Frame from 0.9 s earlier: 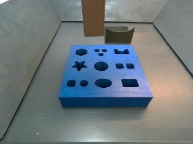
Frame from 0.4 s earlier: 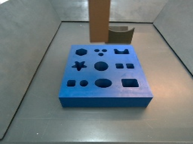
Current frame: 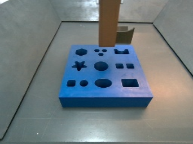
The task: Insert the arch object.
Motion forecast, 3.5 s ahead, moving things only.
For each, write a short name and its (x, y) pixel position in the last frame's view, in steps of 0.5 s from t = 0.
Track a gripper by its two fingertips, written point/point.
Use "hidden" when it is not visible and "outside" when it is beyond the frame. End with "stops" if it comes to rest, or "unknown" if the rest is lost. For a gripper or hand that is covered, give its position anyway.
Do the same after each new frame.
brown arch block: (108, 22) (113, 23) (119, 27) (123, 29) (124, 29) (126, 30) (124, 35) (123, 38)
gripper: (117, 2)/(101, 2) (121, 7)/(107, 7) (129, 13)/(115, 13) (130, 19)/(117, 19) (132, 19)/(118, 19) (134, 18)/(121, 19) (130, 30)/(118, 30) (129, 34)/(117, 34)

